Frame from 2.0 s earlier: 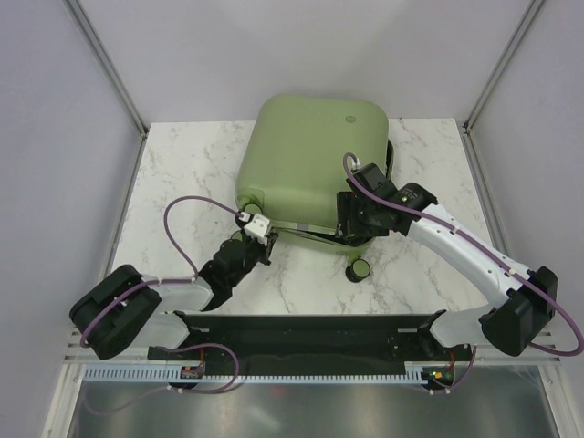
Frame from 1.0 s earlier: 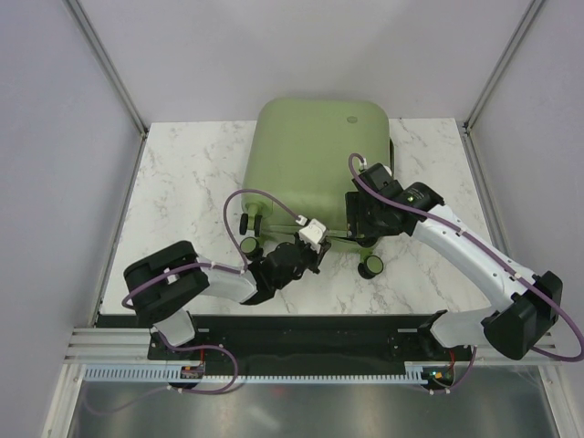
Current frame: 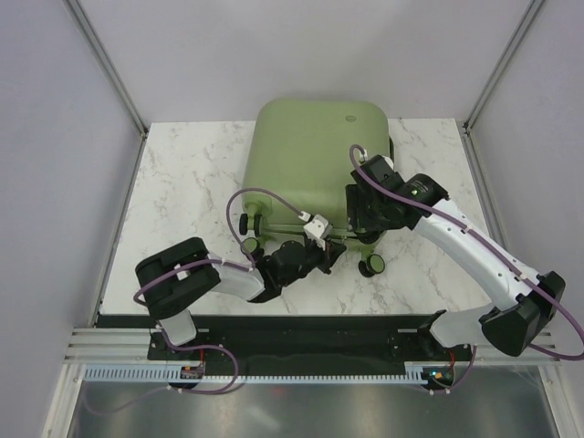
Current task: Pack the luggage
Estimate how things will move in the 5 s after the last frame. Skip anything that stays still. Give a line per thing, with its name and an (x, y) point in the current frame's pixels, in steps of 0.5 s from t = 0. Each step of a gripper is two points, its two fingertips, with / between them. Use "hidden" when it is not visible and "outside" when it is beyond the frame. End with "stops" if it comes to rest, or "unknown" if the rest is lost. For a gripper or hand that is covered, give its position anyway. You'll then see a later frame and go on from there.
green hard-shell suitcase: (317, 175) (318, 174) (318, 174) (318, 175) (317, 179) (316, 184) (316, 189) (316, 198) (315, 203) (328, 199) (356, 181)
robot's left gripper: (346, 246)/(346, 246) (339, 241)/(339, 241) (338, 242)/(338, 242) (339, 242)/(339, 242) (340, 242)/(340, 242) (345, 247)/(345, 247) (352, 261)/(352, 261) (361, 273)/(361, 273) (351, 284)/(351, 284) (339, 281)/(339, 281) (320, 254)/(320, 254)
robot's right gripper: (351, 226)/(378, 224) (371, 212)/(407, 213) (411, 183)/(438, 195) (398, 152)/(417, 164) (386, 155)/(397, 160) (391, 159)/(391, 159) (392, 168)/(392, 168) (391, 176)/(391, 176) (400, 192)/(400, 192) (412, 205)/(412, 205) (427, 222)/(427, 222)

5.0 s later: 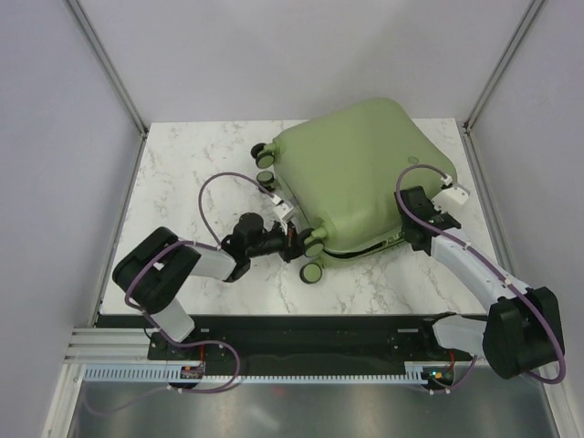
green hard-shell suitcase: (358, 180) (360, 170) (351, 170) (338, 172) (326, 175) (327, 171) (330, 163) (342, 154) stops
robot's left gripper: (314, 245)/(314, 245) (293, 218)/(293, 218) (285, 222)/(285, 222) (283, 233)/(283, 233) (280, 242)/(280, 242) (278, 234)/(278, 234) (269, 214)/(269, 214) (272, 198)/(272, 198) (271, 196)/(271, 196) stops
robot's right gripper: (424, 225)/(424, 225) (407, 231)/(407, 231) (401, 226)/(401, 226) (399, 222)/(399, 222) (393, 218)/(393, 218) (390, 220)/(390, 220) (379, 221)/(381, 222) (355, 210)/(383, 212) (424, 144)/(447, 157) (420, 141)/(437, 154) (411, 155)/(426, 165)

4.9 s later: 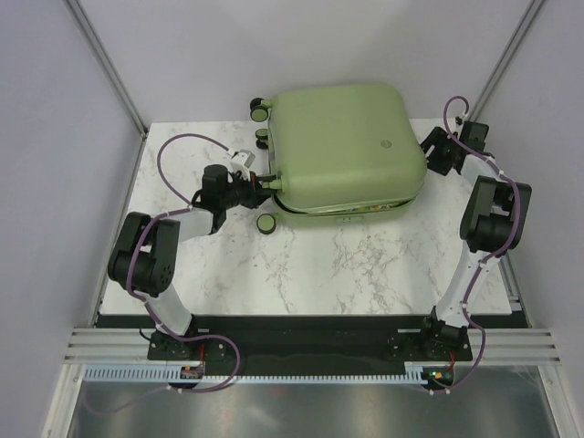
green hard-shell suitcase: (342, 153) (342, 153) (342, 153) (342, 153) (342, 155) (344, 158) (345, 161) (347, 164) (347, 165) (348, 167) (348, 170)
robot's left gripper: (271, 192)/(271, 192) (271, 192)/(271, 192) (270, 192)/(270, 192) (269, 192)/(269, 192) (269, 199)/(269, 199) (271, 212)/(271, 212) (277, 219)/(277, 219) (279, 227)/(279, 227) (286, 234)/(286, 234) (293, 237)/(293, 237) (302, 252)/(302, 252)
robot's right gripper: (410, 154)/(426, 165) (405, 154)/(420, 160) (399, 160)/(402, 161) (405, 162)/(407, 163) (407, 163)/(409, 163) (408, 165)/(410, 166) stops

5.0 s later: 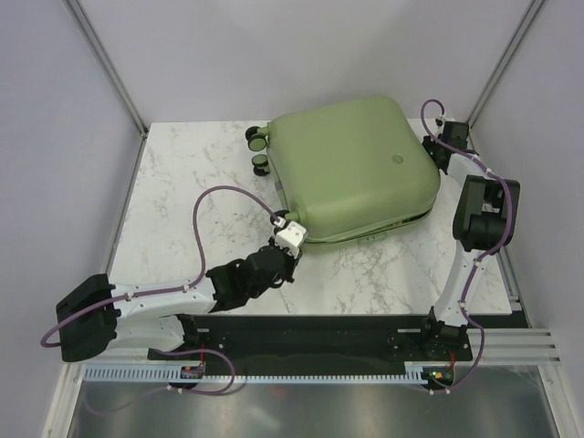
robot's left gripper: (302, 253)/(302, 253) (313, 258)/(313, 258) (361, 268)/(361, 268) (309, 249)/(319, 256) (283, 240)/(302, 251) (290, 238)/(305, 246) (294, 239)/(302, 243) (298, 241)/(298, 241) (301, 244)/(301, 244) (304, 250)/(304, 250) (309, 258)/(309, 258)

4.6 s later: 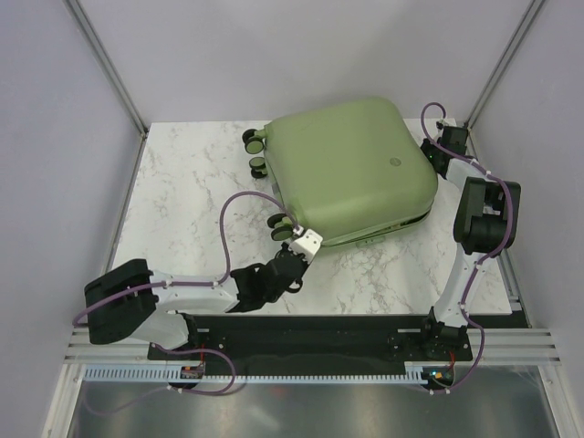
green hard-shell suitcase: (346, 172) (340, 178) (335, 183) (325, 185) (320, 185) (317, 183) stops
robot's left gripper: (306, 253)/(306, 253) (308, 258)/(308, 258) (279, 251)/(279, 251) (263, 254)/(263, 254) (257, 257)/(259, 258) (264, 250)/(276, 256) (249, 252)/(264, 258) (251, 245)/(266, 249) (252, 244)/(260, 246) (259, 243)/(259, 243) (242, 248)/(254, 249)
robot's right gripper: (407, 168)/(409, 169) (407, 170)/(409, 171) (410, 188)/(413, 190) (396, 189)/(399, 190) (392, 189)/(394, 190) stops

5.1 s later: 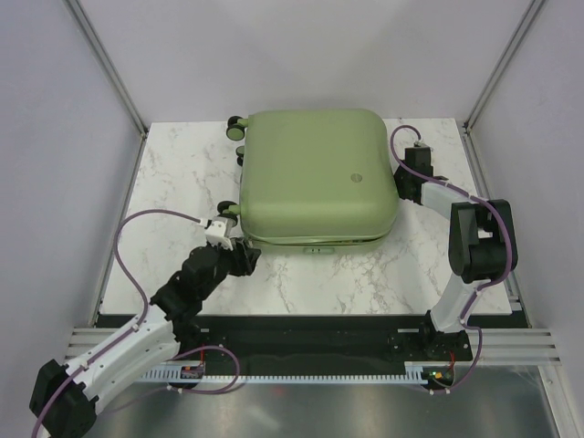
green hard-shell suitcase: (316, 182) (316, 182) (316, 182) (318, 182) (320, 182) (322, 185) (322, 188) (322, 188) (315, 185) (308, 184) (303, 184)
robot's left gripper: (242, 246)/(258, 249) (250, 245)/(267, 250) (255, 244)/(258, 246) (256, 244)/(256, 244) (263, 256)/(263, 256) (268, 261)/(268, 261) (268, 268)/(268, 268) (270, 266)/(270, 266) (249, 241)/(249, 241) (243, 246)/(243, 246) (235, 248)/(235, 248)

